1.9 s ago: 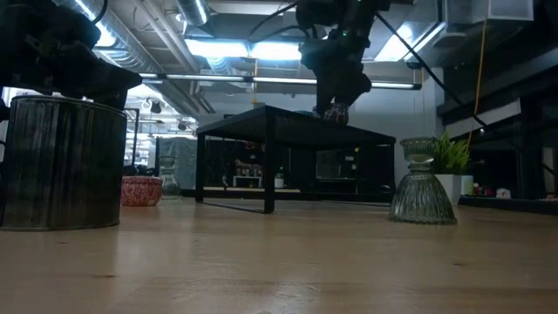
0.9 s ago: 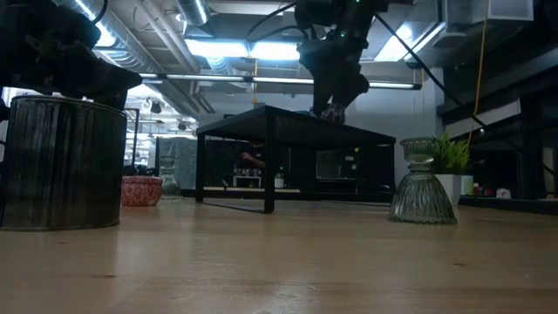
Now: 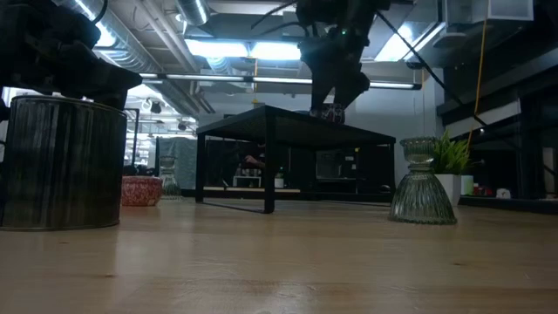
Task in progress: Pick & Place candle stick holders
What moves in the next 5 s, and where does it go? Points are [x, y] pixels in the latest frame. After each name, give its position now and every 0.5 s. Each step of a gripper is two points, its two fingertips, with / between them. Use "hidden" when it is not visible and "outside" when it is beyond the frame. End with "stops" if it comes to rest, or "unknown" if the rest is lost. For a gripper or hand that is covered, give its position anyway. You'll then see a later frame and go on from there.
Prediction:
robot's right gripper: [313, 109]/[332, 118] [324, 76]/[340, 91] [344, 69]/[352, 89] [393, 76]/[381, 101] [428, 98]/[401, 120] [430, 119]/[392, 136] [424, 147]/[390, 156] [407, 151]/[382, 158] [411, 149]/[387, 159] [410, 151]/[391, 159] [408, 152]/[392, 158]

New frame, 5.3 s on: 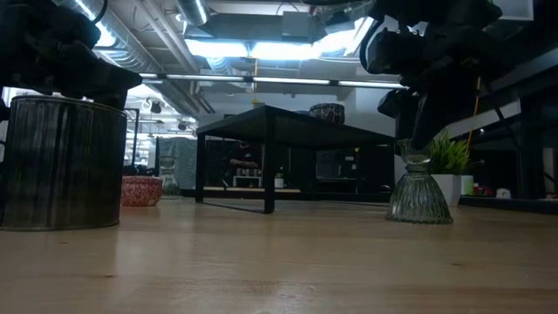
ribbed glass candlestick holder: [418, 182] [416, 176] [404, 137] [387, 82] [374, 70] [369, 96] [354, 104] [344, 112] [340, 116] stops
robot's right gripper: [407, 152]/[393, 158] [408, 151]/[394, 157] [392, 105]/[384, 117] [376, 37]/[372, 55] [365, 41]/[368, 55] [361, 80]/[370, 88] [342, 81]/[351, 88] [334, 98]/[344, 103] [332, 101]/[342, 105] stops

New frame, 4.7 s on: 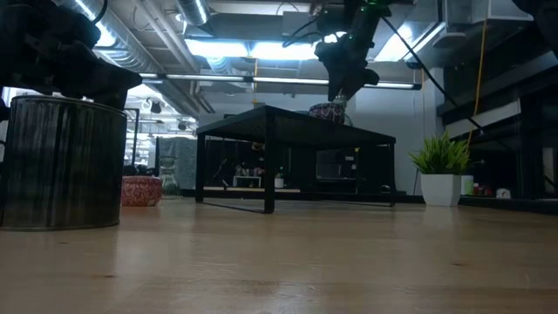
ribbed glass candlestick holder: [338, 117] [337, 119] [337, 119] [338, 117] [338, 114] [341, 109] [350, 99] [360, 107] [362, 109] stops
robot's right gripper: [331, 100]/[341, 105] [330, 102]/[340, 107] [331, 103]/[340, 107] [331, 102]/[341, 107] [331, 98]/[340, 103] [333, 91]/[342, 96] [342, 80]/[351, 86] [351, 89]/[359, 94] [352, 92]/[361, 97] [352, 92]/[362, 97] [352, 98]/[362, 103]

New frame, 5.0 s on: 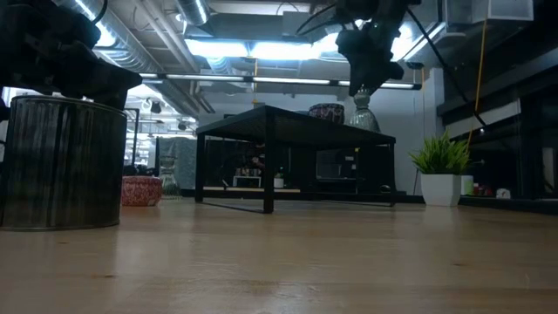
robot's right gripper: [352, 98]/[362, 103] [348, 97]/[358, 103] [348, 99]/[360, 105] [347, 94]/[364, 102] [378, 66]/[392, 82] [403, 61]/[407, 81] [452, 64]/[439, 91] [499, 51]/[457, 88] outside/[514, 68] outside outside

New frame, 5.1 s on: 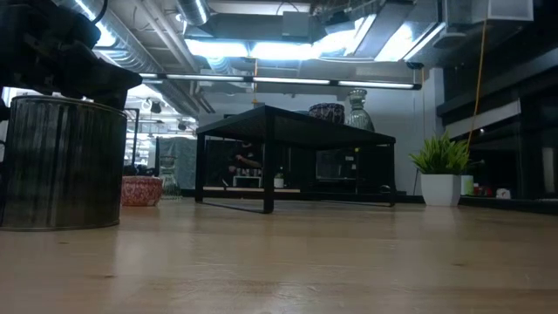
printed tin with orange tag: hidden hidden hidden hidden hidden hidden hidden hidden [523, 68] [400, 42] [336, 60]
robot's right gripper: outside outside outside outside outside outside outside outside outside/[471, 64] [397, 3]/[370, 41] [320, 27]/[316, 55]

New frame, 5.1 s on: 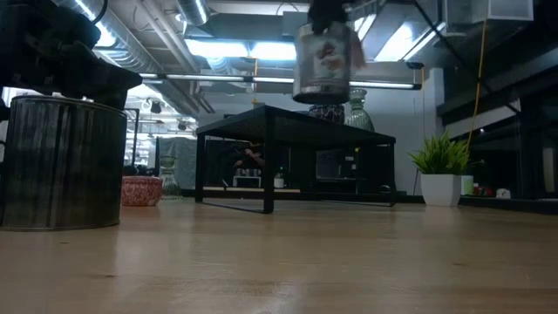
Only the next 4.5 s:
printed tin with orange tag: [323, 64] [293, 68] [281, 80] [278, 86] stops
robot's right gripper: [312, 35]/[310, 59] [280, 41]/[288, 62] [270, 57]/[283, 77] [267, 64]/[281, 82] [261, 61]/[276, 81] [262, 36]/[277, 61] [248, 4]/[263, 32] [243, 0]/[252, 18] [263, 7]/[268, 18] [303, 29]/[304, 34]

